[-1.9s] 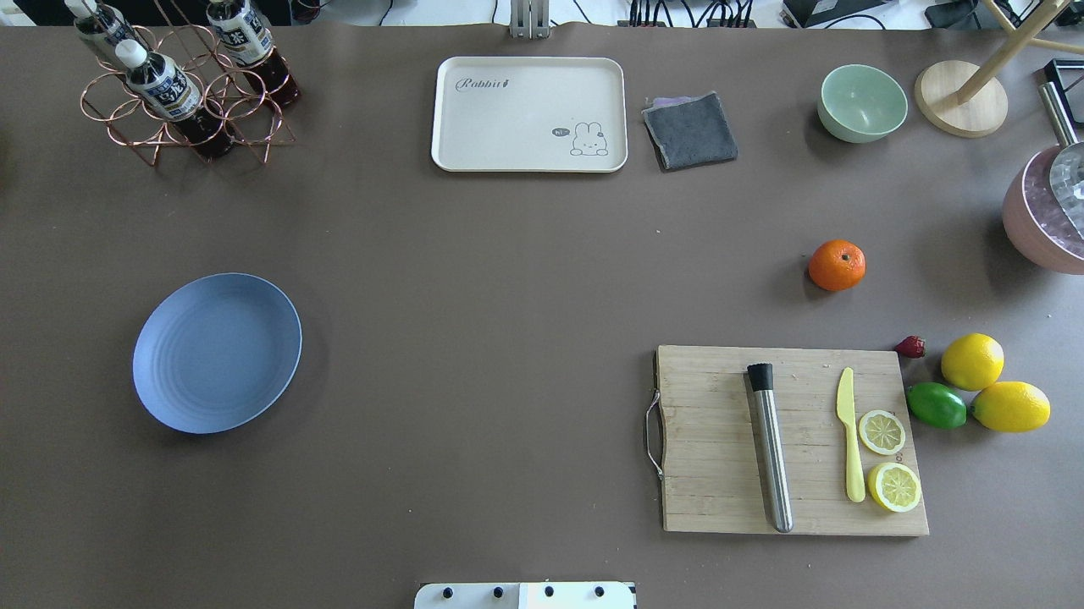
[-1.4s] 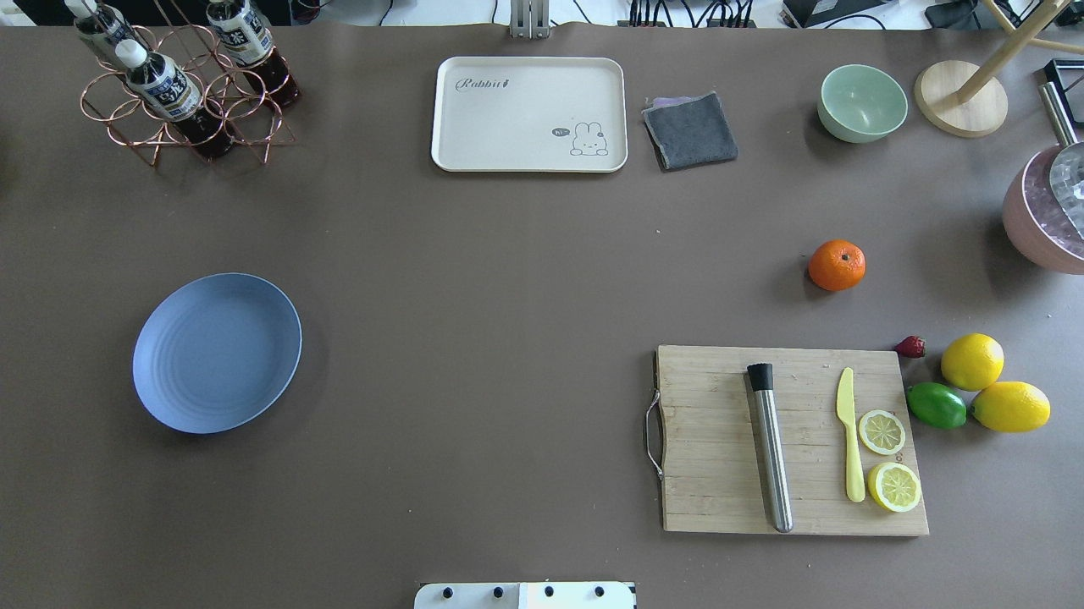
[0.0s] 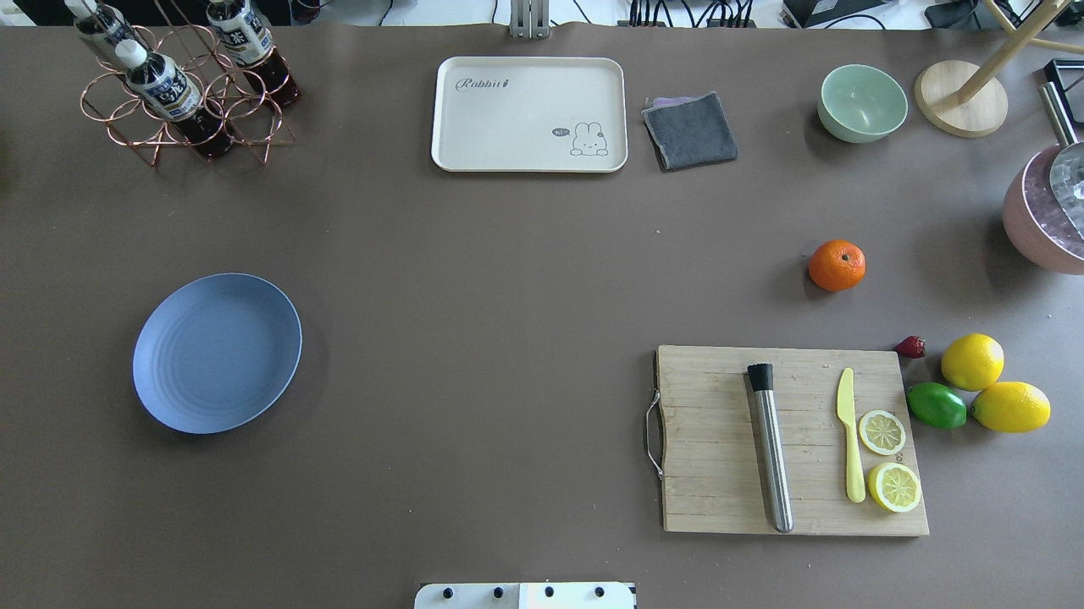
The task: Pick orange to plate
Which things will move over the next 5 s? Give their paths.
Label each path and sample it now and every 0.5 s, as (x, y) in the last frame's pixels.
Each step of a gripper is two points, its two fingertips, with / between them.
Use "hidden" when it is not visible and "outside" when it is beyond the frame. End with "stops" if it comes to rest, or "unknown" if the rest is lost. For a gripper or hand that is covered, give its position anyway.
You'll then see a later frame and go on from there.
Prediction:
blue plate: (217, 352) (217, 352) (217, 352) (217, 352) (217, 352) (221, 345) (253, 310) (410, 266) (509, 289) (517, 298) (518, 299)
robot's left gripper: outside outside/(19, 212) (98, 282)/(149, 281) (123, 318)/(167, 319) (150, 325)/(165, 326) (155, 327)/(158, 327) (171, 312)/(173, 312) (325, 267)/(327, 266) (428, 292)/(430, 291) (436, 298)/(440, 297) (377, 277)/(425, 267)
robot's right gripper: outside (1076, 203)/outside (1008, 218)/(1073, 221) (1003, 220)/(1068, 223) (1000, 221)/(1066, 223) (1000, 221)/(1065, 224) (999, 221)/(1064, 224) (998, 222)/(1063, 225) (998, 223)/(1063, 225) (996, 223)/(1061, 225) (985, 213)/(1049, 215)

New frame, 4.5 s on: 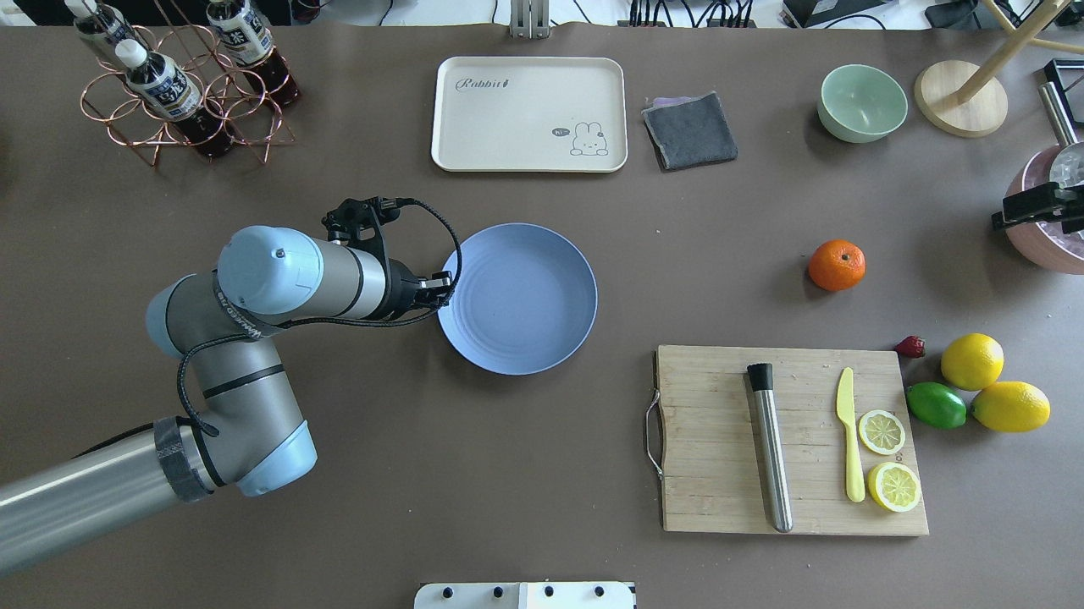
orange: (837, 266) (837, 266) (837, 266) (837, 266) (837, 266) (837, 266) (837, 266) (837, 266) (837, 266) (817, 261) (742, 247)
robot's left gripper: (436, 298)/(440, 297) (380, 278)/(427, 268) (174, 224)/(228, 223) outside outside outside stops
robot's right gripper: (996, 223)/(1061, 225) (985, 214)/(1050, 215) (932, 194)/(996, 194) (868, 195)/(932, 195) (845, 211)/(907, 210) (833, 235)/(894, 233) (814, 248)/(874, 246) (805, 262)/(863, 259) (803, 268)/(861, 265) (806, 268)/(853, 267) (742, 242)/(791, 246)

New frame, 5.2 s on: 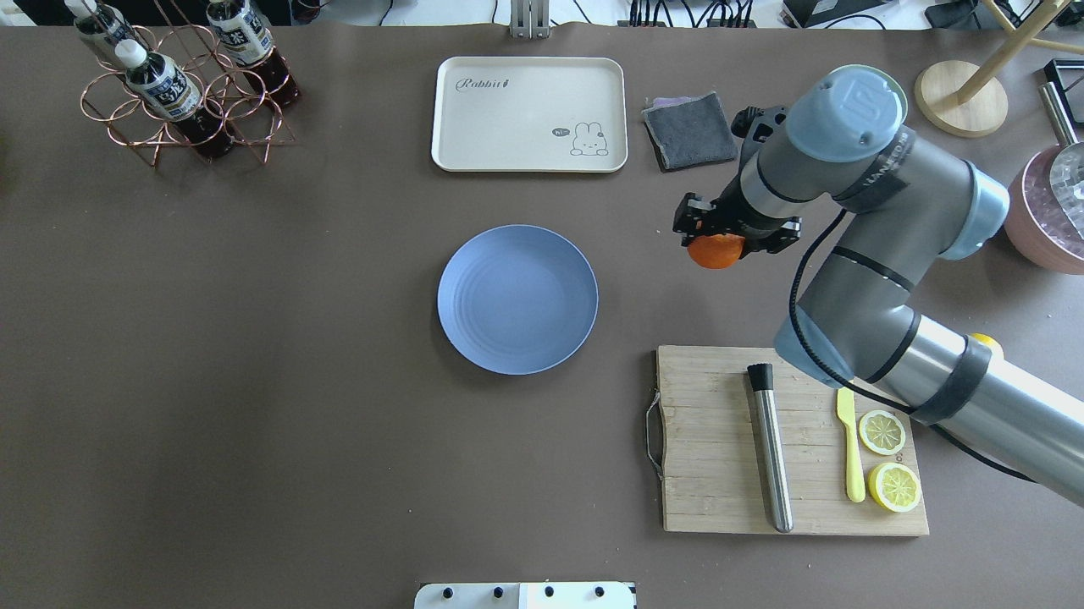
orange: (716, 242) (585, 278) (521, 310) stops
robot's right gripper: (689, 241)/(738, 251) (553, 271)/(601, 288) (497, 308)/(543, 325) (492, 302)/(537, 318) (497, 298)/(543, 312) (517, 239)/(577, 255) (737, 160)/(807, 160) (1020, 171)/outside outside outside outside

